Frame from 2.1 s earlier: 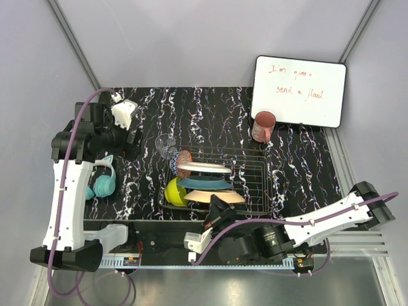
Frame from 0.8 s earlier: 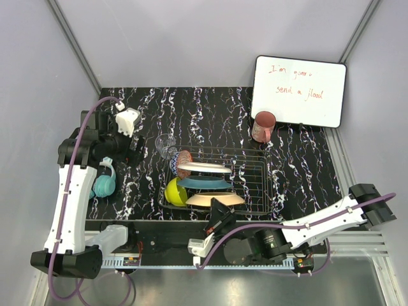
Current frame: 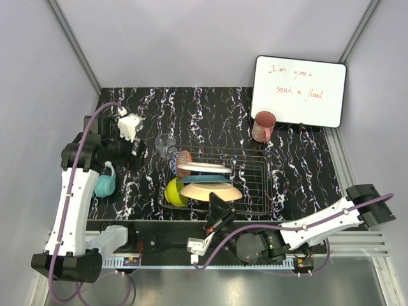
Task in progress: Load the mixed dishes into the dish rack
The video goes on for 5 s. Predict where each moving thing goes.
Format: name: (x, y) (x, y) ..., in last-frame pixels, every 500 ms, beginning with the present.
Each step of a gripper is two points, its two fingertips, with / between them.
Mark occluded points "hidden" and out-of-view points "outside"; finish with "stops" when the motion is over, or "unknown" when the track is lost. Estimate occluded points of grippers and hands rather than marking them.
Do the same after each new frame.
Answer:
peach plate: (211, 192) (212, 196) (211, 196) (207, 196) (206, 196) (204, 185) (208, 204) stops
robot's right gripper: (210, 193)/(210, 193) (210, 197)/(210, 197) (209, 196)/(209, 196) (203, 194)/(203, 194) (199, 200)/(200, 188) (201, 182)/(210, 163) (210, 175)/(223, 158) (227, 172)/(246, 154) (264, 141)/(292, 134) (271, 109)/(285, 113) (270, 119)/(283, 124)

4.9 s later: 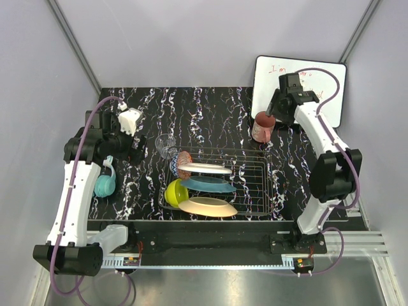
pink patterned mug: (263, 127) (263, 127) (264, 127) (263, 121) (231, 104) (200, 90) (192, 86) (182, 85) (174, 82) (171, 79) (178, 88)
robot's left gripper: (123, 146)/(144, 156) (121, 145)/(143, 156) (117, 148)/(140, 159) (116, 128)/(140, 140) (137, 99)/(155, 118) (177, 104)/(184, 114) (181, 110)/(188, 119) (183, 108)/(190, 115) (184, 108)/(188, 110) (182, 107)/(183, 108) (184, 119)/(185, 120)
robot's right gripper: (270, 116)/(283, 121) (271, 125)/(282, 129) (273, 131)/(276, 132) (271, 126)/(274, 127) (253, 76)/(254, 78) (195, 91)/(194, 92) (186, 83)/(185, 84) (174, 87)/(173, 89) (167, 84)/(166, 85) (163, 81)/(162, 82) (176, 103)/(175, 106)

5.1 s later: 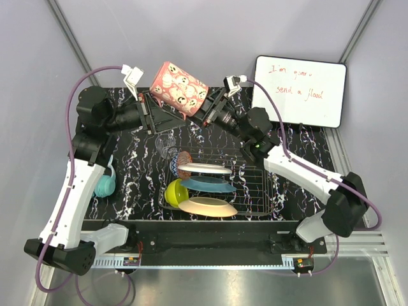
pink patterned mug: (179, 90) (174, 79) (219, 109) (253, 139) (263, 152) (265, 159) (261, 165) (261, 170) (261, 171) (256, 172) (255, 173)
robot's left gripper: (184, 119)/(185, 120) (180, 111)/(182, 112) (215, 132)/(217, 134) (236, 153)/(239, 156) (246, 164)/(249, 166) (248, 176)/(250, 178) (239, 181)/(242, 184) (244, 185)/(246, 187) (244, 185)/(246, 187) (243, 187)/(246, 189) (248, 182)/(265, 196)
robot's right gripper: (178, 104)/(177, 107) (202, 119)/(204, 123) (292, 139)/(298, 140) (306, 149)/(319, 155) (309, 152)/(325, 159) (306, 153)/(323, 160) (304, 156)/(321, 163) (308, 160)/(325, 167) (311, 165)/(327, 172) (315, 166)/(331, 173) (317, 167)/(333, 174)

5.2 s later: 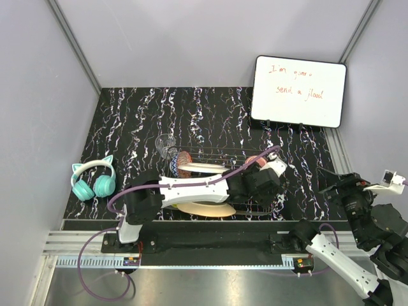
clear drinking glass: (166, 145) (166, 145) hidden (166, 145) (166, 145) (166, 143) (165, 127) (166, 104) (191, 113) (194, 118) (198, 125)
robot's left gripper: (251, 182)/(268, 197) (250, 175)/(267, 190) (209, 90)/(230, 100) (146, 122)/(159, 125) (150, 136)/(160, 139) (160, 142)/(160, 142) (159, 123)/(159, 123) (160, 97)/(161, 97) (189, 108)/(189, 108) (192, 114)/(192, 114) (198, 120)/(198, 120)
robot's right gripper: (318, 167)/(334, 174) (321, 163)/(337, 171) (298, 154)/(316, 160) (286, 150)/(305, 155) (287, 150)/(306, 155) (287, 150)/(305, 155) (278, 145)/(297, 150) (245, 141)/(262, 139) (218, 142)/(223, 139) (213, 132)/(210, 129) (207, 127)/(202, 124)

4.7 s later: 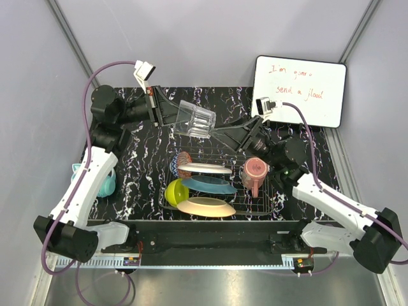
clear drinking glass: (194, 120) (200, 129) (201, 128) (216, 137) (241, 153) (266, 192) (265, 198) (255, 196) (255, 199) (254, 200) (256, 198)
robot's left gripper: (194, 115)/(194, 115) (200, 124)/(200, 124) (199, 123)/(199, 123) (196, 122)/(200, 125) (164, 108)/(176, 114) (158, 117)/(171, 124) (159, 122)/(172, 128) stops
robot's right gripper: (210, 130)/(206, 127) (203, 123)/(199, 121) (203, 120)/(201, 119) (219, 128)/(218, 129) (241, 148)/(253, 149) (260, 185)/(277, 187) (256, 189)/(273, 191) (248, 188)/(264, 188) (247, 193)/(263, 194) (245, 194)/(261, 195) (251, 192)/(268, 193)

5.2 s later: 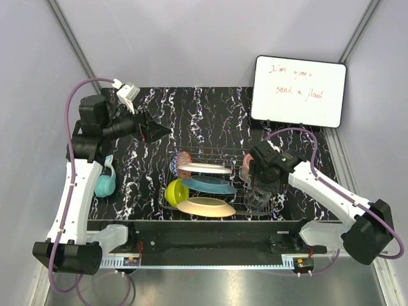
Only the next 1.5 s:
robot's left gripper: (158, 122)/(171, 129) (158, 122)/(171, 130) (159, 126)/(171, 133) (153, 129)/(168, 136)
robot's right gripper: (251, 190)/(267, 192) (247, 195)/(263, 196) (242, 195)/(265, 197) (258, 175)/(281, 179)

